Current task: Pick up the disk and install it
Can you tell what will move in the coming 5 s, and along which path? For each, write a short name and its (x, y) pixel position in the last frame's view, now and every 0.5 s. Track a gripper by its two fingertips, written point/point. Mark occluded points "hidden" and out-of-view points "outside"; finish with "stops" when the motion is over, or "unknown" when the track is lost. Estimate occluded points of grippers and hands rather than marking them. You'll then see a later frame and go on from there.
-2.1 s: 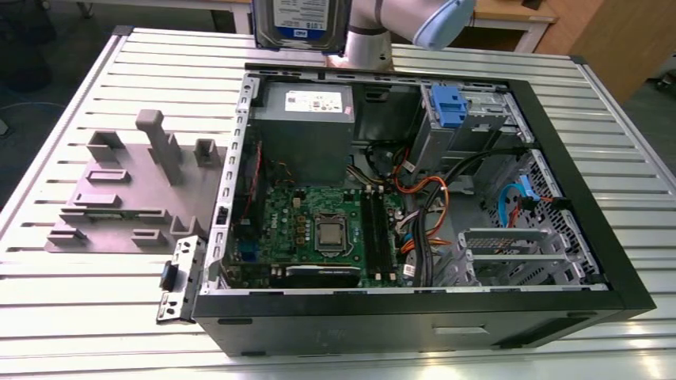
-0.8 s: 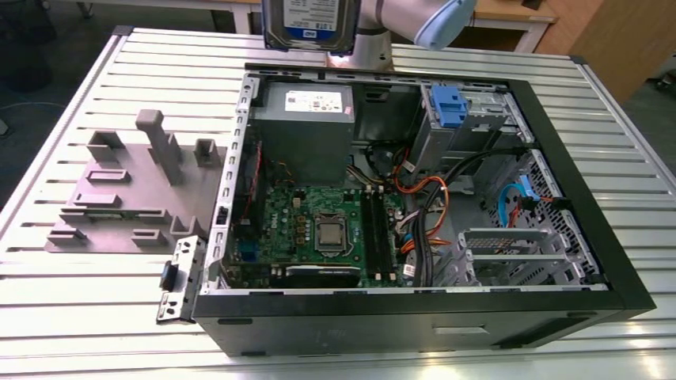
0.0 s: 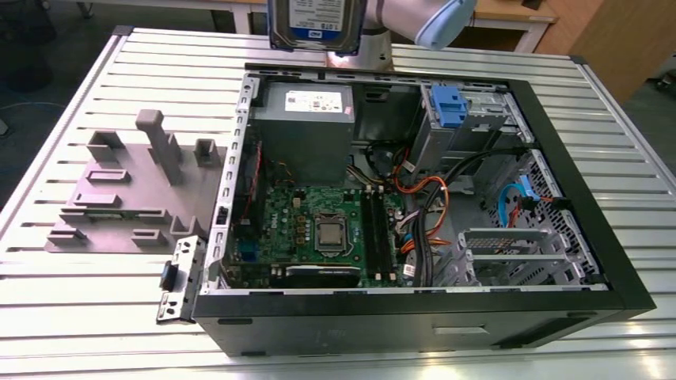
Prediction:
hard disk in blue caddy: (318, 2) (321, 2) (324, 2) (328, 2) (333, 3) (335, 3) stops

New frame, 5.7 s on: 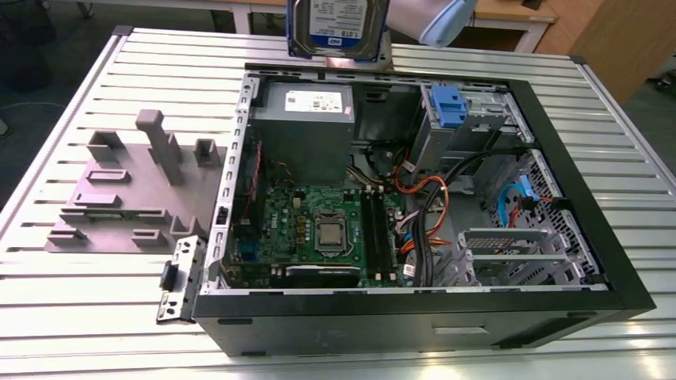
hard disk in blue caddy: (338, 7) (339, 11) (339, 15) (340, 18) (346, 18) (351, 18) (357, 18) (357, 18) (358, 18) (359, 20) (361, 26)

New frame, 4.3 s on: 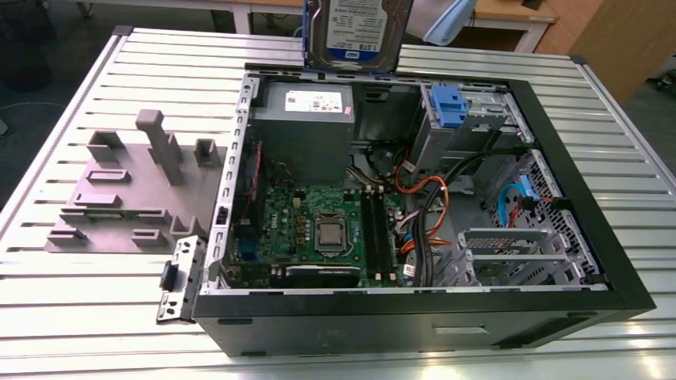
hard disk in blue caddy: (358, 18) (360, 24) (362, 30) (366, 37) (372, 39) (377, 41) (378, 43) (379, 44) stops
gripper: outside outside outside outside outside/(342, 3) outside/(345, 7) outside/(345, 9) outside/(345, 9) stops

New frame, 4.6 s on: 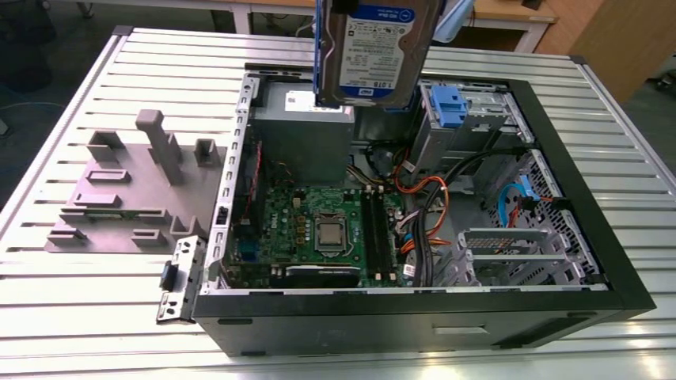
hard disk in blue caddy: (379, 46) (380, 49) (381, 53) (382, 58) (385, 63) (387, 67) (389, 72) (397, 75) (406, 78) (413, 85) (417, 98)
gripper: outside/(345, 12) outside/(346, 15) (345, 3)/(346, 20) (346, 9)/(347, 26) (347, 16)/(348, 34) (348, 23)/(349, 42) (350, 25)/(351, 44) (367, 27)/(369, 45) (372, 28)/(375, 47) (374, 38)/(376, 58) (376, 53)/(379, 74)

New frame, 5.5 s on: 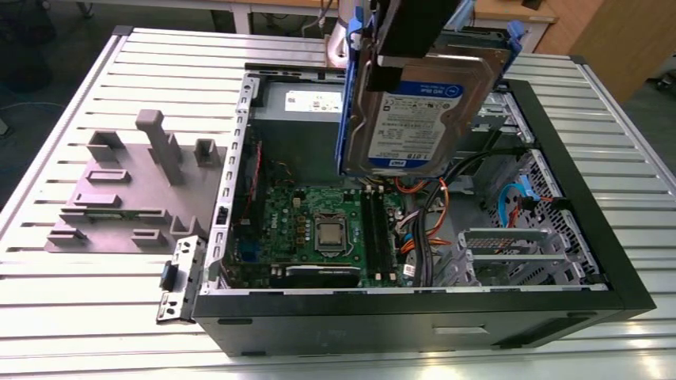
hard disk in blue caddy: (421, 107) (431, 112) (438, 114) (438, 114) (439, 115) (440, 120) (444, 127) (459, 133) (471, 140) (481, 149) (491, 155)
gripper: (380, 64)/(383, 87) (392, 71)/(396, 94) (397, 72)/(401, 95) (397, 72)/(401, 96) (397, 73)/(401, 96) (398, 76)/(402, 99) (400, 83)/(404, 108) (410, 91)/(415, 116) (433, 95)/(439, 120) (439, 106)/(446, 132) (447, 115)/(455, 142)

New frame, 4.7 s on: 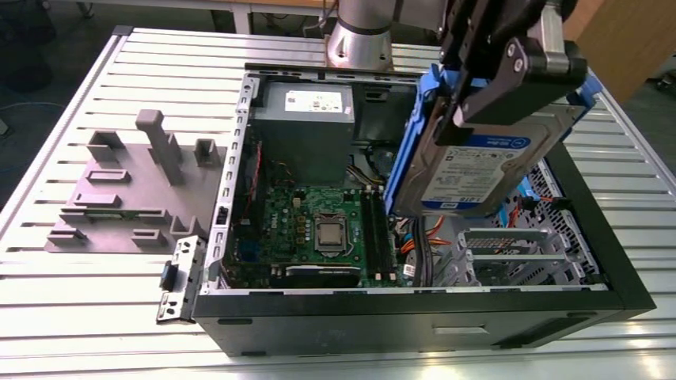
hard disk in blue caddy: (485, 152) (495, 157) (501, 159) (504, 159) (512, 162) (520, 166) (529, 171) (537, 177) (545, 183) (552, 185) (559, 188)
gripper: (441, 111)/(448, 137) (452, 117)/(460, 144) (463, 122)/(471, 148) (463, 122)/(472, 148) (467, 123)/(475, 149) (481, 128)/(490, 154) (490, 136)/(500, 162) (500, 143)/(510, 170) (511, 147)/(522, 174) (518, 150)/(529, 177) (525, 152)/(537, 179)

